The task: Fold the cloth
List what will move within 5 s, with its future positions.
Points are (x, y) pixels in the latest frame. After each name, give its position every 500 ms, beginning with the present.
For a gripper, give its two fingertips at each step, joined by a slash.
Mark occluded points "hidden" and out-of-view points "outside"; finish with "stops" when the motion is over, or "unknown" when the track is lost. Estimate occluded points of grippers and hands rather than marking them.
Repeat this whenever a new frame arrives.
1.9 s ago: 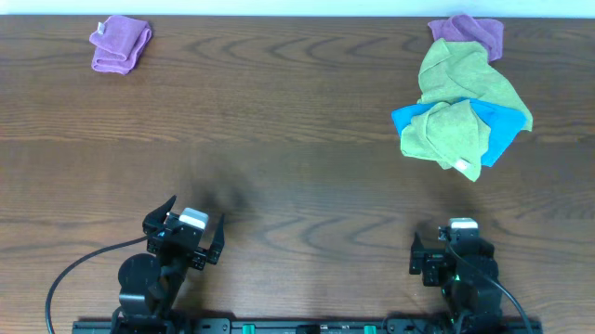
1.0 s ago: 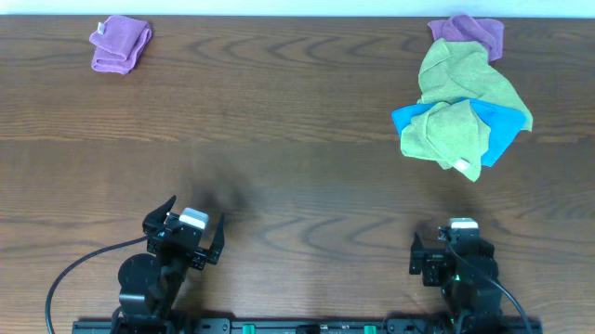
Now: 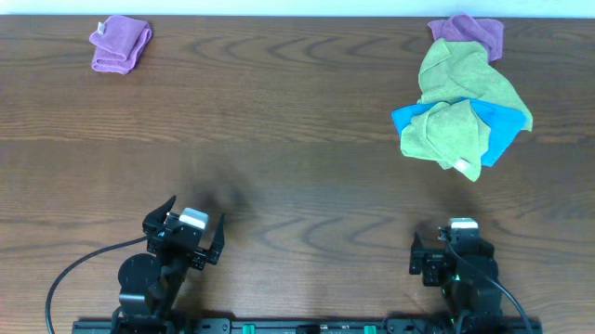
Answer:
light green cloth: (446, 136) (446, 136) (446, 136) (446, 136) (446, 136) (446, 136) (446, 136) (446, 136) (443, 137) (399, 109) (323, 84)
robot's right gripper: (417, 235)/(466, 234) (417, 235)/(466, 234) (420, 184)/(470, 178) (415, 122)/(461, 130) (399, 128)/(441, 130) (417, 140)/(421, 140) (424, 116)/(424, 116) (401, 105)/(432, 99) (412, 138)/(418, 137) (413, 84)/(413, 84) (337, 46)/(337, 46)

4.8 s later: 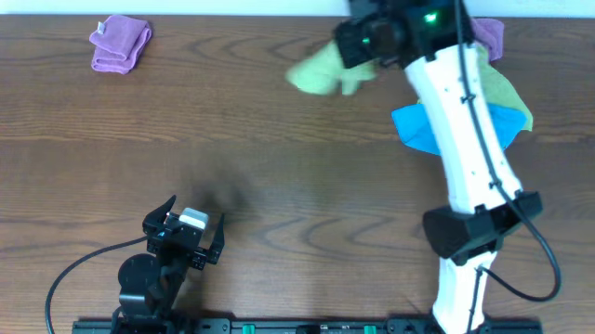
light green cloth: (336, 68) (305, 109) (274, 150) (267, 177) (274, 192) (274, 192) (276, 193) (284, 196) (295, 206) (309, 222) (309, 222)
robot's right gripper: (336, 43)/(336, 43) (368, 36)/(368, 36) (276, 88)/(276, 88) (325, 123)/(365, 108) (287, 191)/(315, 162) (322, 191)/(322, 191) (316, 200)/(316, 200) (330, 209)/(330, 209) (375, 231)/(375, 231) (386, 242)/(386, 242) (363, 169)/(363, 169)

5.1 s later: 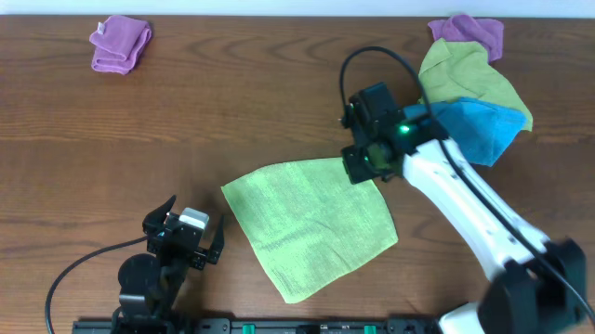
light green cloth: (309, 222) (309, 222) (306, 225) (303, 229) (300, 233) (301, 231) (306, 207) (316, 180) stops
robot's right gripper: (357, 167)/(357, 167) (337, 169)/(337, 169) (332, 178)/(332, 178) (306, 204)/(306, 204) (318, 193)/(318, 193) (321, 185)/(321, 185) (324, 159)/(324, 159) (334, 138)/(345, 138) (334, 126)/(363, 123) (358, 140)/(387, 144) (350, 136)/(376, 142)

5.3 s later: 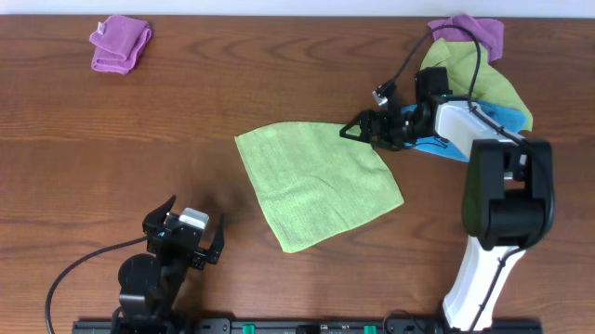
light green cloth: (317, 180) (311, 166) (308, 157) (308, 157) (308, 157) (308, 157) (308, 157) (308, 157) (308, 157) (307, 159) (305, 162)
robot's right gripper: (340, 133)/(362, 141) (322, 108)/(337, 109) (314, 79)/(318, 68) (321, 76)/(321, 73) (343, 59)/(356, 70) (350, 99)/(350, 99) (363, 136)/(363, 136) (368, 150)/(368, 150) (371, 152)/(371, 152) (369, 148)/(369, 148) (359, 178)/(359, 178)

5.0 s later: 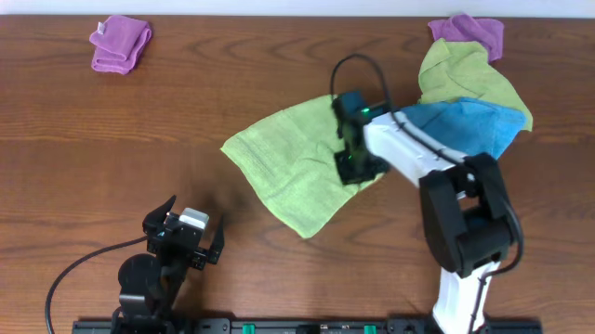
light green cloth: (305, 162) (294, 182) stops
robot's left gripper: (177, 198)/(222, 215) (177, 198)/(222, 215) (177, 198)/(222, 215) (177, 198)/(222, 215) (229, 204)/(261, 236) (222, 198)/(253, 221) (214, 152)/(251, 159) (242, 118)/(278, 124) (244, 140)/(244, 140) (236, 149)/(236, 149) (235, 142)/(236, 143)
robot's right gripper: (356, 183)/(356, 183) (334, 219)/(334, 219) (340, 200)/(340, 200) (384, 164)/(390, 163) (371, 177)/(394, 170) (363, 178)/(389, 167) (374, 141)/(400, 132) (366, 133)/(386, 129) stops

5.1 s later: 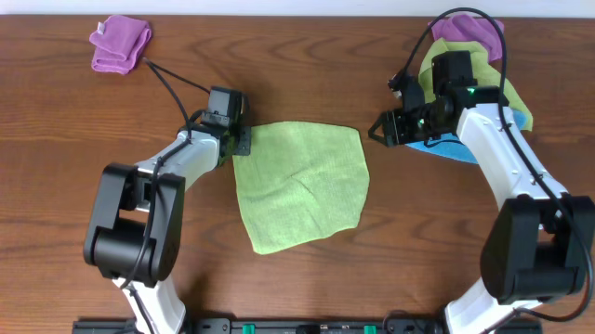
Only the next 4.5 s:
light green cloth: (297, 182) (268, 162) (264, 161) (264, 161) (264, 161) (264, 161) (264, 161) (263, 164) (260, 170) (258, 173)
robot's left gripper: (233, 137)/(234, 137) (196, 116)/(196, 116) (202, 104)/(203, 104) (203, 107)/(204, 107) (274, 149)/(275, 149) (292, 164)/(292, 164) (301, 182)/(302, 182) (298, 185)/(299, 185) (285, 205)/(286, 205) (284, 207)/(285, 207)
robot's right gripper: (370, 133)/(387, 131) (376, 133)/(395, 131) (366, 134)/(383, 132) (349, 126)/(366, 122) (335, 114)/(347, 113) (333, 118)/(344, 119) (345, 114)/(355, 116) (345, 118)/(355, 121) (343, 136)/(353, 140) (312, 149)/(326, 150)

